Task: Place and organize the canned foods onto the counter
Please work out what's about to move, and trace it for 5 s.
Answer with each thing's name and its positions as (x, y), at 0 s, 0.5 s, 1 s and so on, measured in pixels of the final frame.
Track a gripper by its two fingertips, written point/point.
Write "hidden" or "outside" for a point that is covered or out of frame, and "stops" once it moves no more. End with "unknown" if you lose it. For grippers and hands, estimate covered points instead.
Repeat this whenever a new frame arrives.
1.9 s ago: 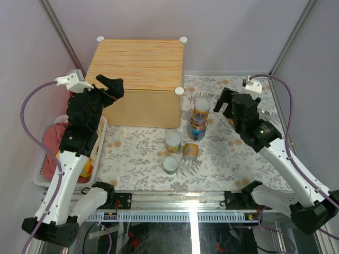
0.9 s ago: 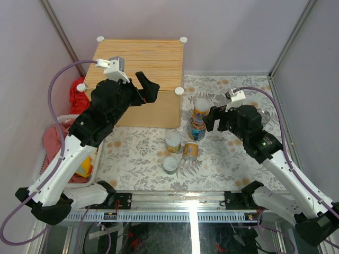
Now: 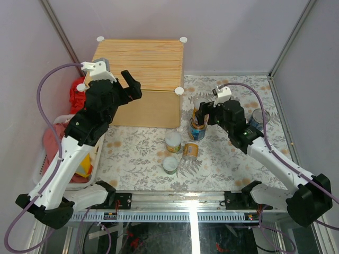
tall yellow can with white lid: (201, 112) (201, 112) (201, 113) (202, 105) (200, 77) (184, 43) (172, 39) (170, 38) stops
robot's left gripper: (118, 89)/(139, 83) (114, 91)/(134, 84) (109, 94)/(130, 87) (104, 96)/(125, 89) (100, 100)/(121, 92) (96, 100)/(116, 91) (94, 104)/(113, 93) (95, 106)/(114, 95) (98, 105)/(116, 95) (95, 105)/(113, 94) (93, 105)/(110, 93)
robot's right gripper: (196, 113)/(212, 108) (193, 110)/(208, 105) (194, 109)/(207, 105) (196, 106)/(209, 101) (195, 73)/(210, 67) (174, 37)/(190, 30) (162, 36)/(176, 29) (161, 36)/(175, 28) (159, 28)/(178, 19) (172, 31)/(194, 22) (208, 55)/(231, 50)

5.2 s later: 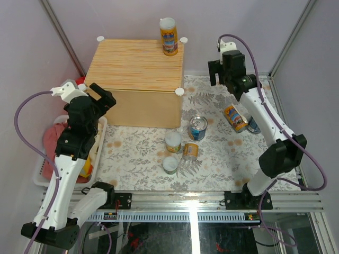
tall yellow and blue can with white lid: (236, 118) (236, 118) (236, 118) (235, 117) (233, 116) (226, 113) (219, 107) (216, 85) (193, 56) (177, 49) (170, 52)
robot's left gripper: (92, 105)/(109, 92) (90, 107)/(106, 93) (91, 109)/(106, 95) (92, 111)/(107, 97) (93, 112)/(108, 99) (93, 113)/(108, 99) (93, 113)/(107, 99) (95, 113)/(108, 98) (98, 112)/(111, 97) (98, 110)/(111, 96) (99, 109)/(112, 95)
robot's right gripper: (216, 78)/(236, 74) (220, 106)/(238, 103) (221, 115)/(238, 111) (225, 117)/(241, 113) (223, 116)/(239, 112) (217, 111)/(228, 109) (213, 104)/(225, 103) (209, 80)/(223, 77) (185, 49)/(201, 43) (167, 47)/(181, 40) (162, 49)/(175, 42)

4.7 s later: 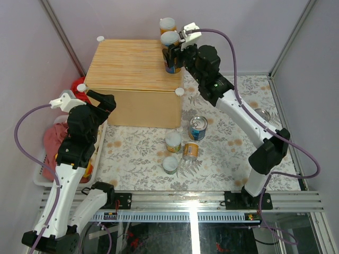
tall yellow and blue can with white lid: (171, 52) (169, 52) (168, 54) (167, 57) stops
robot's left gripper: (99, 110)/(111, 95) (99, 109)/(112, 95) (99, 109)/(112, 94) (99, 109)/(112, 95) (99, 109)/(112, 95) (95, 107)/(109, 93) (98, 105)/(112, 93) (112, 110)/(126, 101) (118, 112)/(132, 105) stops
robot's right gripper: (164, 50)/(177, 43) (161, 48)/(175, 41) (160, 52)/(173, 45) (160, 54)/(172, 48) (159, 55)/(173, 48) (159, 51)/(177, 43) (182, 72)/(202, 67) (198, 107)/(216, 105) (194, 125)/(212, 123) (190, 129)/(207, 126) (189, 130)/(207, 126)

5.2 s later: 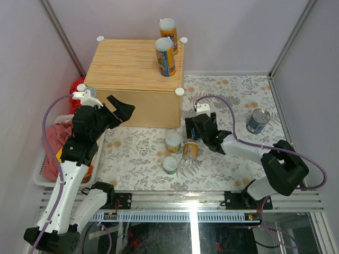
blue soup can with pull tab: (198, 128) (198, 128) (200, 130) (204, 128) (199, 118) (180, 100) (148, 86) (132, 77) (131, 74) (130, 71) (131, 69)
robot's left gripper: (119, 114)/(134, 106) (119, 113)/(134, 106) (118, 113)/(133, 106) (116, 113)/(131, 105) (115, 113)/(128, 103) (109, 108)/(122, 98) (103, 104)/(116, 92) (98, 98)/(113, 87) (97, 97)/(113, 87) (105, 94)/(121, 87) (109, 91)/(125, 86)
robot's right gripper: (189, 129)/(207, 125) (189, 126)/(204, 123) (191, 130)/(207, 125) (196, 129)/(213, 122) (195, 122)/(211, 112) (174, 101)/(189, 88) (135, 83)/(150, 68) (124, 82)/(138, 68) (124, 79)/(139, 64) (122, 75)/(137, 61) (122, 67)/(140, 54)

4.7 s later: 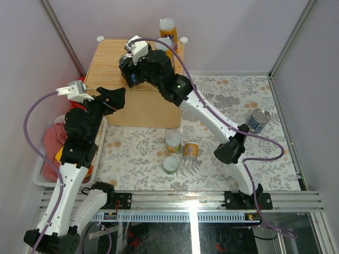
blue soup can with pull tab: (131, 69) (130, 68) (130, 67) (130, 67) (130, 66) (127, 62) (131, 54) (137, 47) (142, 41) stops
robot's left gripper: (107, 93)/(123, 87) (110, 91)/(127, 86) (117, 86)/(135, 84) (116, 80)/(136, 77) (119, 75)/(138, 73) (116, 68)/(133, 66) (122, 60)/(138, 59) (129, 51)/(145, 51) (132, 46)/(147, 47) (131, 46)/(148, 45) (122, 41)/(139, 37)
robot's right gripper: (123, 73)/(139, 60) (122, 61)/(140, 49) (128, 57)/(148, 43) (156, 54)/(179, 40) (163, 56)/(185, 42) (169, 51)/(192, 39) (173, 48)/(195, 37) (182, 45)/(204, 35) (201, 51)/(225, 46) (242, 69)/(263, 75) (260, 92)/(276, 105)

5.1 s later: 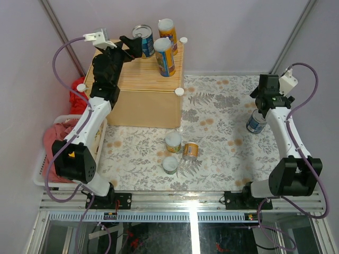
dark blue can with silver top: (258, 121) (258, 121) (258, 121) (258, 121) (257, 120) (249, 119) (240, 114) (229, 99) (213, 86) (174, 91) (153, 89)
robot's left gripper: (120, 41)/(137, 36) (119, 51)/(135, 44) (116, 53)/(133, 47) (116, 56)/(133, 50) (117, 63)/(133, 57) (113, 65)/(130, 59) (112, 70)/(128, 63) (109, 71)/(125, 63) (108, 74)/(123, 65) (106, 76)/(121, 66) (104, 77)/(119, 67)
robot's right gripper: (260, 96)/(276, 109) (254, 107)/(269, 120) (254, 111)/(268, 122) (253, 114)/(266, 125) (251, 114)/(266, 123) (242, 114)/(258, 121) (233, 112)/(250, 118) (224, 97)/(243, 100) (206, 83)/(229, 81) (161, 93)/(181, 82) (138, 93)/(157, 80)

